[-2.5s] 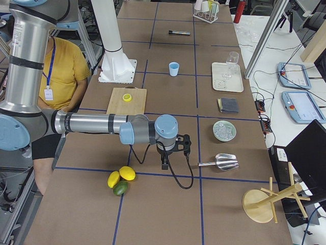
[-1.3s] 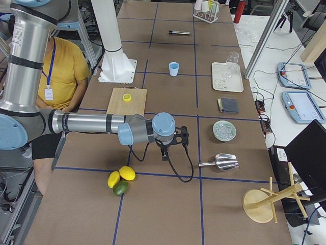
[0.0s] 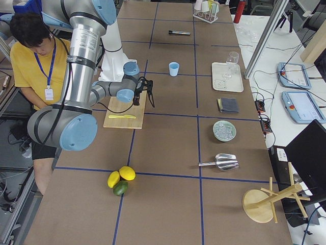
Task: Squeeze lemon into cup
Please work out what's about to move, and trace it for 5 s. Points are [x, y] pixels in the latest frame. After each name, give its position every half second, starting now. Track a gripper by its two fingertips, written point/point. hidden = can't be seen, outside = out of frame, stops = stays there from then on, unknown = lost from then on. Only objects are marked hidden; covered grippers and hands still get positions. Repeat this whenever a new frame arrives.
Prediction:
yellow lemon slice: hidden hidden [127, 97] [127, 97] [127, 97] [127, 97] [127, 97] [128, 96] [128, 96] [128, 93] [134, 86]
robot's right gripper: [142, 95]/[140, 106] [132, 82]/[129, 91] [131, 82]/[127, 91] [131, 87]/[128, 96] [132, 90]/[128, 98] [132, 92]/[128, 100] [131, 93]/[127, 100] [130, 94]/[126, 101] [129, 95]/[126, 100] [129, 94]/[126, 99] [130, 88]/[127, 93]

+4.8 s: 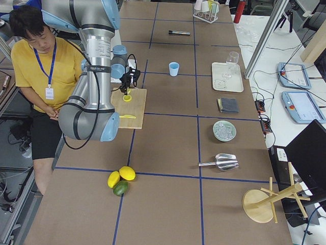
yellow lemon slice: [128, 91] [143, 80] [157, 69] [168, 63] [174, 62] [177, 62] hidden hidden hidden hidden hidden
robot's left gripper: outside outside outside outside outside outside outside outside outside/[182, 0] [187, 15]/[185, 18] [187, 26]/[185, 31]
robot's right gripper: [129, 91]/[126, 96] [134, 82]/[132, 88] [154, 69]/[151, 74] [176, 58]/[173, 63] [180, 59]/[176, 64] [177, 61]/[173, 66] [175, 61]/[171, 67] [175, 61]/[171, 67] [176, 65]/[170, 75] [176, 89]/[174, 100] [174, 99]/[172, 110]

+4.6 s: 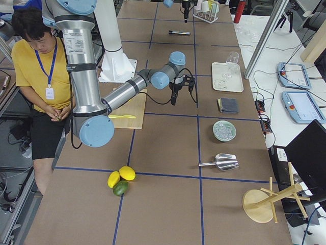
metal muddler with black tip: [179, 33] [180, 32] [180, 32] [181, 31] [185, 33] [188, 34] [187, 40] [183, 49] [182, 54] [181, 57] [180, 59]
robot's left gripper: [187, 18]/[186, 23] [186, 28]/[184, 33] [185, 31]/[184, 35] [186, 31]/[185, 33] [191, 26]/[190, 27] [196, 30]/[194, 31] [197, 36]/[194, 37] [188, 46]/[186, 47] [186, 51]/[184, 53] [186, 54]/[184, 56] [186, 56]/[184, 58]
robot's right gripper: [176, 94]/[173, 105] [173, 100]/[171, 111] [173, 100]/[171, 111] [172, 98]/[170, 110] [171, 98]/[169, 109] [171, 98]/[169, 109] [173, 99]/[171, 110] stops

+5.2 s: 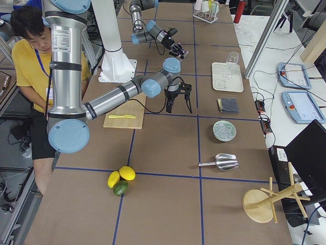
metal muddler with black tip: [180, 60] [180, 59] [180, 59] [179, 58] [179, 53] [178, 48] [178, 42] [177, 36] [176, 30] stops
robot's left gripper: [186, 57]/[184, 59] [185, 58]/[184, 60] [185, 59]/[183, 61] [185, 53]/[183, 55] [190, 37]/[188, 39] [185, 42]/[183, 44] [188, 40]/[186, 42] [186, 29]/[185, 31] [181, 30]/[182, 31] stops

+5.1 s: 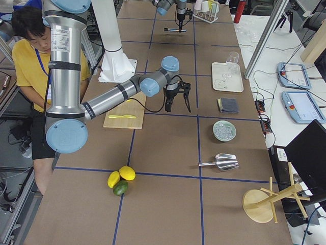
robot's left gripper: [180, 30]/[180, 32] [180, 31]/[180, 32] [180, 32]/[180, 33] [180, 31]/[180, 35] [181, 28]/[180, 33] [190, 9]/[187, 14] outside outside outside stops
robot's right gripper: [172, 99]/[169, 111] [172, 99]/[169, 111] [172, 99]/[169, 111] [172, 99]/[169, 111] [172, 99]/[169, 111] [173, 109]/[172, 122] [172, 128]/[172, 143] [167, 139]/[168, 156] [166, 143]/[167, 160] stops

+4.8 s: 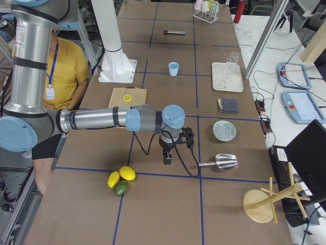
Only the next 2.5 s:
robot's right gripper: [164, 144]/[166, 161] [164, 144]/[166, 161] [168, 142]/[167, 159] [174, 139]/[173, 155] [175, 146]/[176, 163] [173, 146]/[172, 163]

